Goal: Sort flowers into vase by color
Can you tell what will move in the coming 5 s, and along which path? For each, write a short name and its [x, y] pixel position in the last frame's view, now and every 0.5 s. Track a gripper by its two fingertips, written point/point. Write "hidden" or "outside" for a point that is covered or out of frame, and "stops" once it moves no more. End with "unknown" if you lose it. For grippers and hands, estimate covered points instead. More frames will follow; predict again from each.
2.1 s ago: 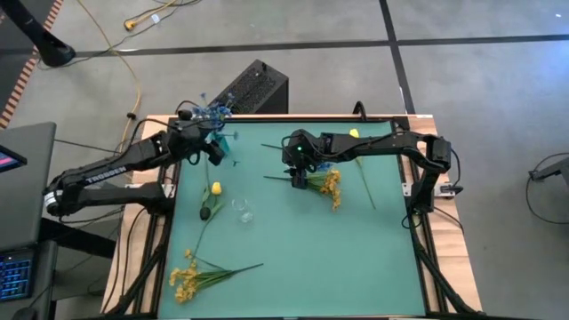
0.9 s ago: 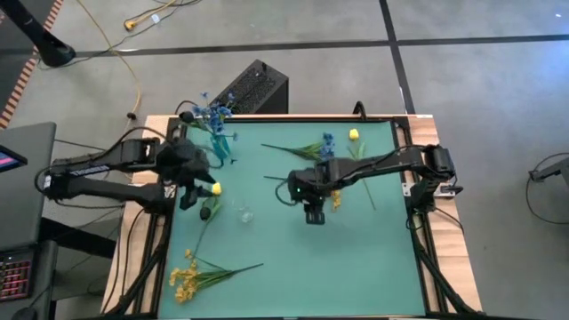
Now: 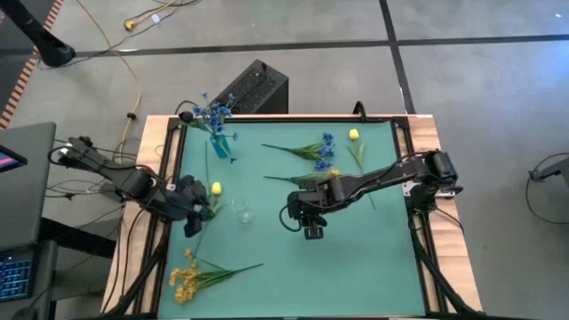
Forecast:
black tulip: [206, 188] [206, 188] [206, 188] [206, 188] [207, 188] [203, 187] [191, 186] [179, 185] [176, 185] [186, 186] [195, 188]
black tulip: [202, 128] [202, 128] [202, 128] [202, 128] [202, 128] [203, 128] [206, 128] [210, 128] [212, 128] stops
robot's left gripper: [210, 204]/[213, 215] [204, 175]/[210, 180] [204, 173]/[212, 177] [204, 174]/[213, 177] [204, 176]/[213, 178] [207, 177]/[208, 177] [207, 172]/[207, 172] [203, 166]/[203, 166] [173, 169]/[173, 169] [181, 189]/[181, 189] [203, 186]/[203, 186]
robot's right gripper: [301, 219]/[300, 208] [299, 216]/[298, 205] [300, 216]/[297, 205] [302, 218]/[298, 208] [300, 212]/[297, 201] [300, 212]/[297, 201] [301, 212]/[298, 202] [299, 209]/[296, 198] [293, 205]/[290, 194] [292, 205]/[288, 194] [269, 187]/[265, 177]

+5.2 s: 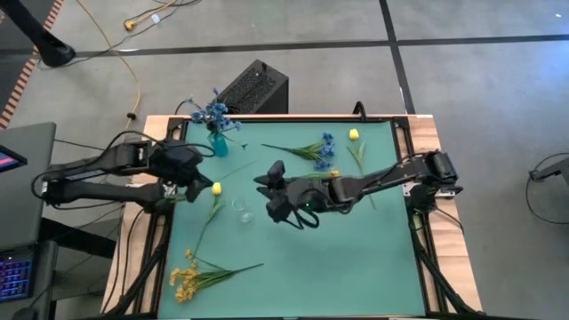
black tulip: [199, 188] [212, 189] [218, 190] [218, 190] [218, 188] [220, 203] [217, 213] [222, 164] [221, 156] stops
robot's left gripper: [214, 184]/[214, 184] [235, 182]/[235, 182] [239, 186]/[239, 186] [239, 187]/[239, 187] [239, 185]/[239, 185] [243, 177]/[243, 184] [236, 160]/[236, 173] [243, 159]/[243, 175] [250, 161]/[249, 176] [249, 166]/[249, 169] [250, 165]/[250, 165]
robot's right gripper: [258, 186]/[255, 177] [258, 184]/[256, 175] [265, 183]/[263, 172] [267, 178]/[266, 170] [268, 175]/[267, 175] [269, 188]/[269, 187] [271, 199]/[271, 198] [262, 176]/[262, 175] [259, 172]/[259, 171] [259, 174]/[258, 173] [259, 177]/[258, 172]

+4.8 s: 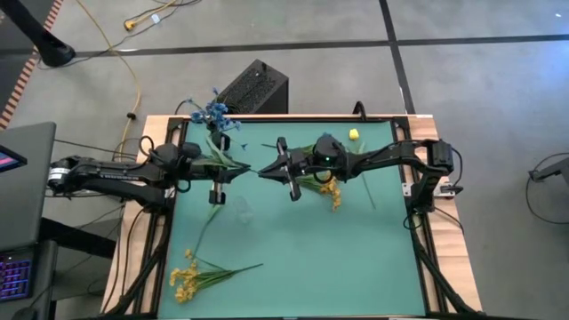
black tulip: [217, 159] [223, 157] [210, 149] [196, 139] [186, 127] [192, 124] [192, 119] [196, 117] [204, 117] [211, 119] [212, 122]
black tulip: [216, 125] [216, 125] [216, 125] [216, 125] [216, 125] [216, 125] [216, 125] [216, 125] [221, 124] [225, 125] [227, 131]
robot's left gripper: [249, 167]/[249, 167] [250, 163]/[250, 163] [237, 159]/[237, 159] [219, 152]/[219, 152] [200, 130]/[200, 130] [202, 121]/[202, 121] [203, 119]/[203, 119] [206, 119]/[206, 119] [214, 123]/[214, 123] [217, 127]/[217, 127] [214, 127]/[214, 127]
robot's right gripper: [259, 176]/[258, 173] [263, 179]/[259, 165] [280, 186]/[275, 169] [279, 196]/[275, 181] stops

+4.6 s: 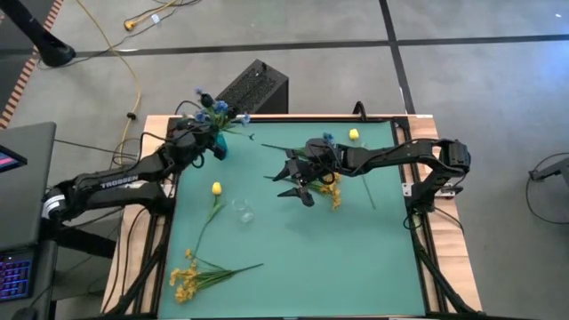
black tulip: [226, 125] [227, 132] [229, 139] [227, 140] [224, 137] stops
robot's left gripper: [218, 127]/[218, 127] [215, 127]/[215, 128] [212, 128]/[219, 132] [211, 125]/[218, 130] [203, 128]/[210, 133] [214, 157]/[218, 163] [220, 174]/[222, 182] [229, 188]/[230, 196] [230, 194]/[231, 202] stops
robot's right gripper: [278, 196]/[274, 181] [278, 196]/[274, 181] [278, 196]/[274, 181] [277, 196]/[273, 181] [277, 196]/[274, 181] [288, 198]/[287, 184] [307, 208]/[308, 194] [301, 189]/[305, 175] [301, 186]/[304, 172] [294, 179]/[297, 166] [302, 155]/[306, 143]

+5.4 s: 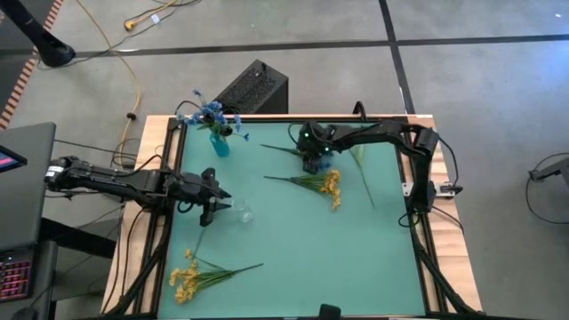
blue flower bunch: [308, 152] [309, 147] [297, 149] [278, 160] [261, 173] [257, 172] [252, 166] [250, 164] [250, 164] [253, 166] [232, 145]
robot's left gripper: [231, 197]/[231, 205] [228, 202]/[228, 210] [230, 186]/[230, 195] [234, 176]/[235, 185] [235, 180]/[235, 187] [235, 183]/[235, 190] [234, 186]/[234, 193] [234, 188]/[233, 194] [234, 189]/[234, 190] [235, 186]/[235, 186] [233, 167]/[233, 167]
robot's right gripper: [306, 161]/[309, 150] [311, 151]/[311, 150] [301, 143]/[301, 142] [274, 159]/[274, 158] [258, 173]/[257, 172] [252, 174]/[251, 173] [245, 174]/[244, 173] [243, 170]/[243, 170] [244, 171]/[242, 170] [247, 178]/[240, 175] [250, 180]/[243, 170]

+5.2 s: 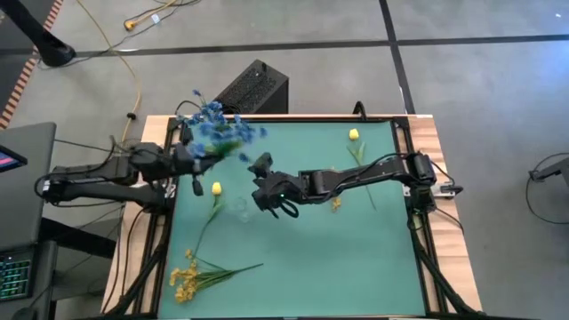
blue flower bunch: [223, 137] [183, 136] [174, 155] [170, 186] [199, 203] [203, 198] [204, 198] [206, 197] [208, 196] [203, 195] [198, 194]
robot's left gripper: [224, 154]/[224, 155] [202, 131]/[202, 131] [205, 149]/[205, 149] [208, 182]/[208, 182] [229, 197]/[229, 197] [232, 192]/[232, 192] [233, 191]/[233, 191] [233, 189]/[233, 189] stops
robot's right gripper: [255, 179]/[250, 167] [274, 168]/[274, 154] [274, 167]/[275, 152] [265, 184]/[263, 171] [242, 195]/[240, 183] [238, 200]/[235, 188] [236, 196]/[234, 184] [229, 200]/[227, 188] [230, 194]/[229, 188] [236, 190]/[236, 189] [238, 187]/[238, 186]

